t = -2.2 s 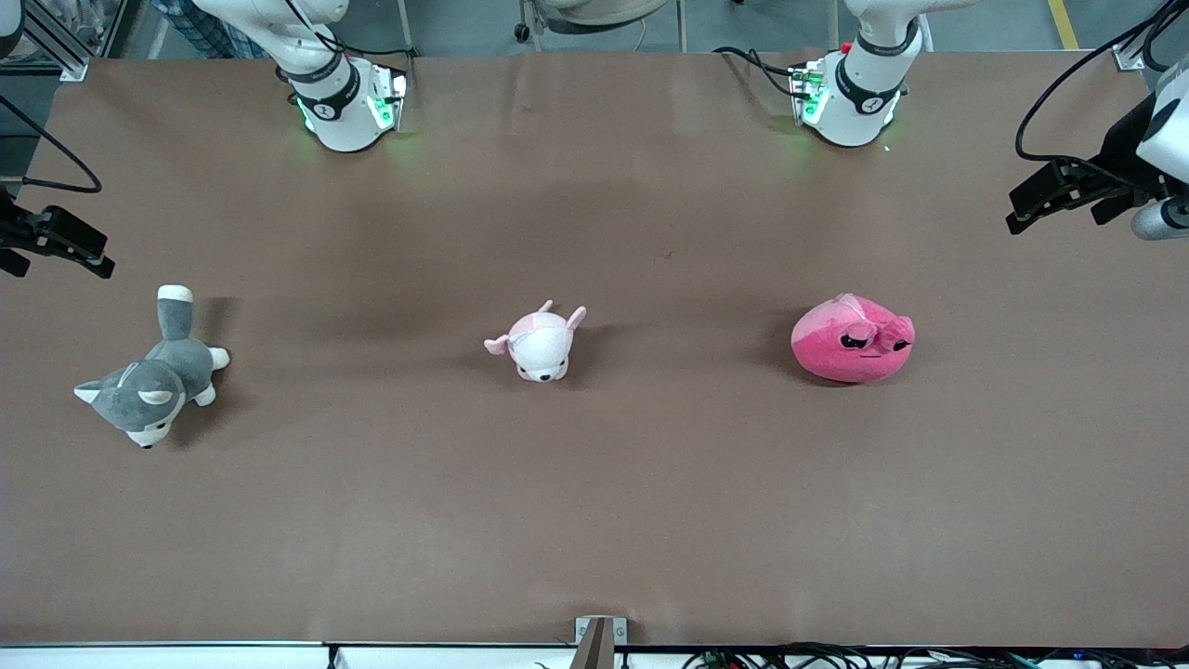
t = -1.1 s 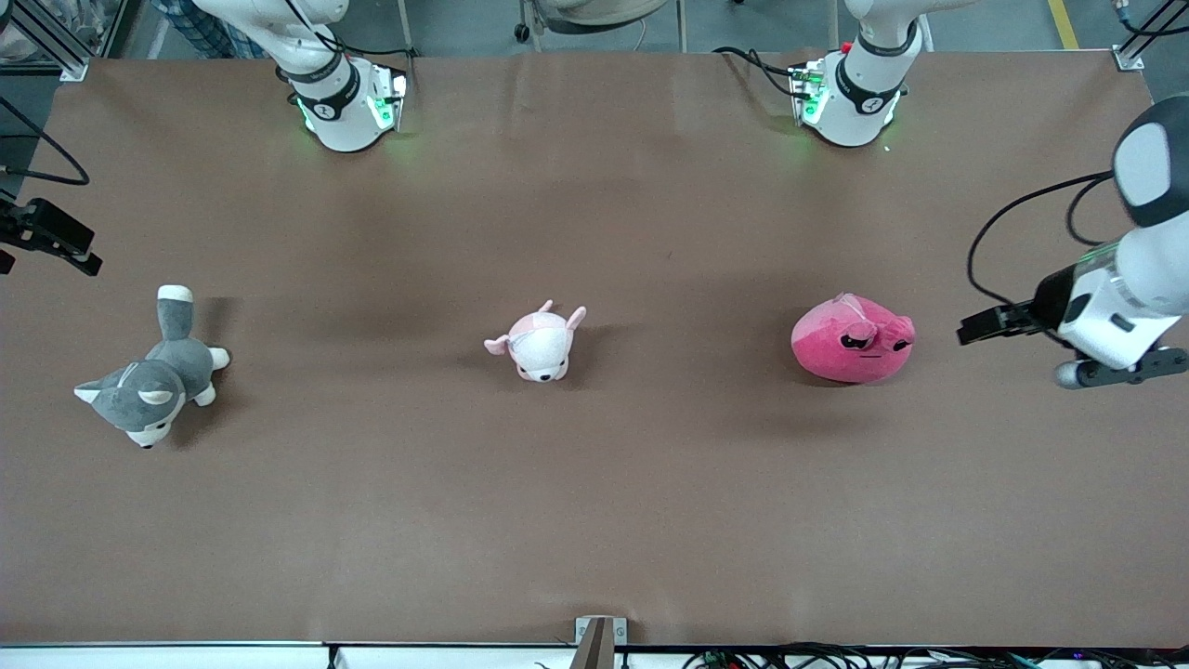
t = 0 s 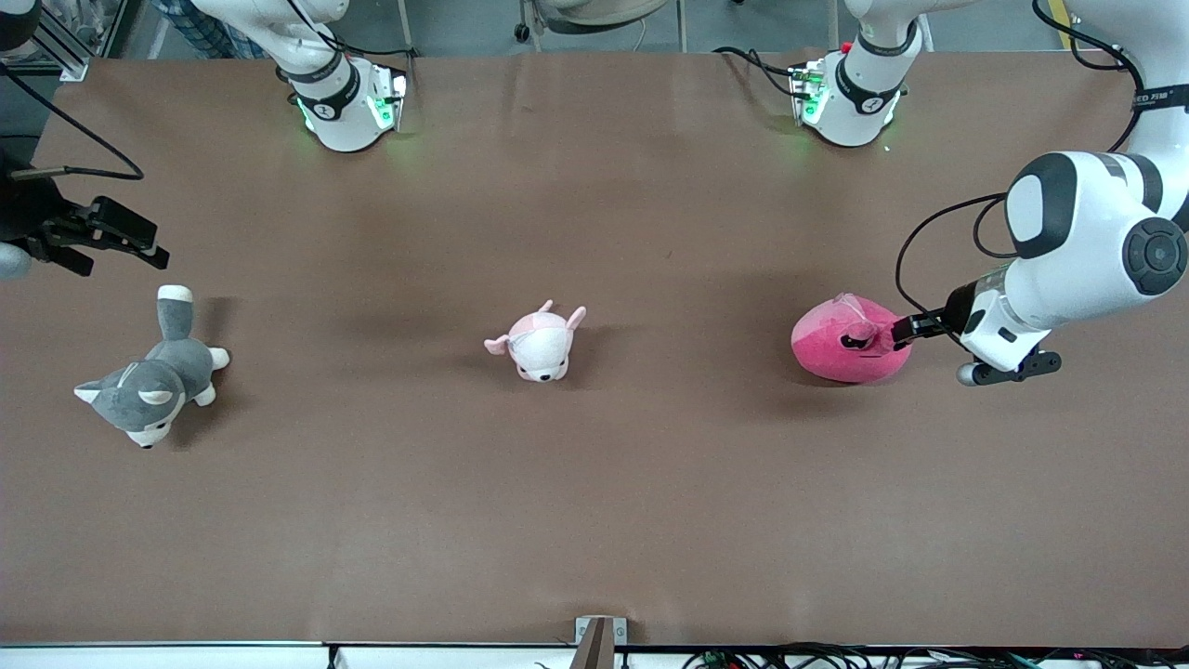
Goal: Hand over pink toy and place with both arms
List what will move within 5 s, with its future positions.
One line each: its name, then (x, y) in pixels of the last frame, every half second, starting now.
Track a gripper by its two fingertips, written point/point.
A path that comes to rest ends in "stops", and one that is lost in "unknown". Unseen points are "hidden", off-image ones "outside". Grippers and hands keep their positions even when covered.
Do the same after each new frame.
round bright pink plush toy: (853, 340) (853, 340) (853, 343) (817, 338) (731, 304) (616, 270) (547, 255) (551, 249) (533, 251) stops
robot's left gripper: (896, 336)/(929, 330) (897, 334)/(918, 330) (900, 337)/(903, 337) (845, 308)/(849, 308) (744, 258)/(748, 258) (642, 234)/(646, 234) (553, 220)/(557, 219) (544, 214)/(547, 213) (528, 213)/(532, 212) stops
robot's right gripper: (93, 269)/(163, 262) (177, 273)/(235, 259) (231, 267)/(283, 249) (280, 252)/(323, 234) (297, 243)/(335, 224) (346, 231)/(379, 207) (404, 211)/(440, 186) (442, 216)/(479, 193) (472, 241)/(510, 220) (475, 241)/(510, 223) (493, 235)/(499, 232)

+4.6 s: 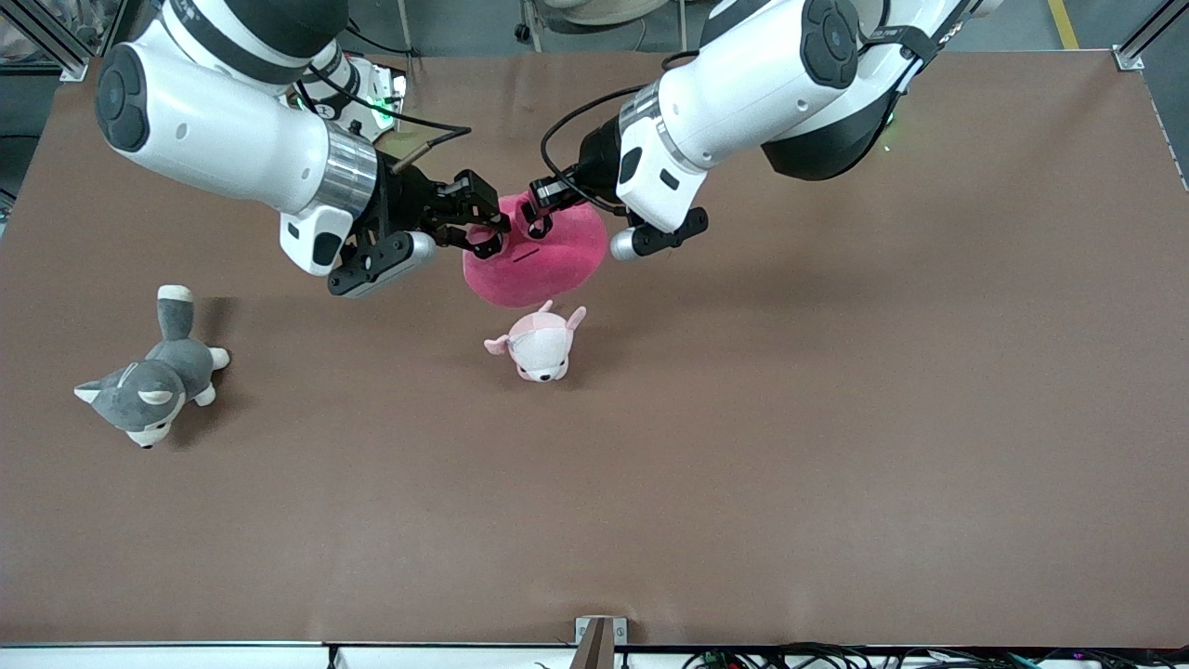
round bright pink plush toy: (535, 251) (540, 249) (496, 272) (452, 294) (404, 315) (355, 337) (340, 348) (351, 348) stops
robot's left gripper: (526, 214)/(530, 213) (526, 214)/(530, 213) (518, 220)/(544, 214) (542, 242)/(599, 229) (725, 286)/(791, 267) (851, 280)/(928, 262) (934, 246)/(1014, 231) (995, 224)/(1072, 212) (991, 204)/(1068, 196) (995, 196)/(1074, 193) (1008, 188)/(1087, 184)
robot's right gripper: (475, 242)/(508, 224) (492, 235)/(498, 232) (491, 241)/(497, 238) (396, 273)/(402, 272) (280, 324)/(283, 323) (288, 338)/(291, 337) (299, 338)/(302, 337) (312, 341)/(314, 341) (317, 342)/(318, 342) (300, 345)/(312, 346) (235, 354)/(262, 351)

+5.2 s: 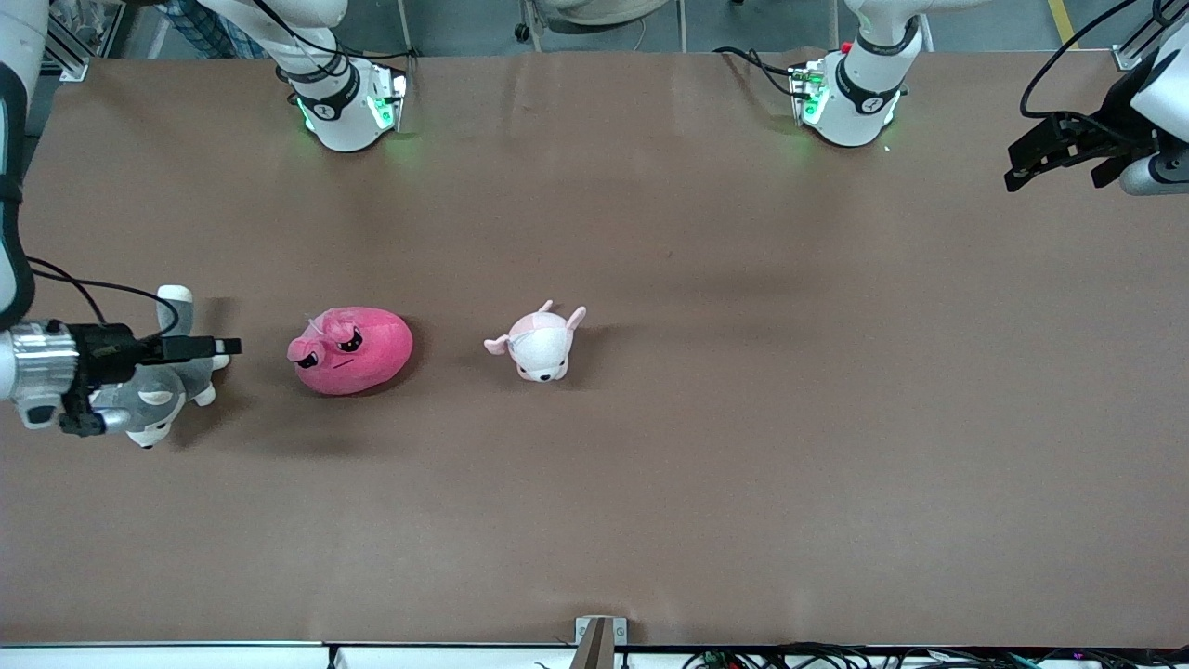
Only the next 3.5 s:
robot's right gripper: (207, 348)/(238, 345) (95, 339)/(149, 334) (12, 338)/(84, 333) outside/(66, 315) outside/(74, 307) outside/(77, 298) (12, 269)/(91, 271) (24, 266)/(101, 269)

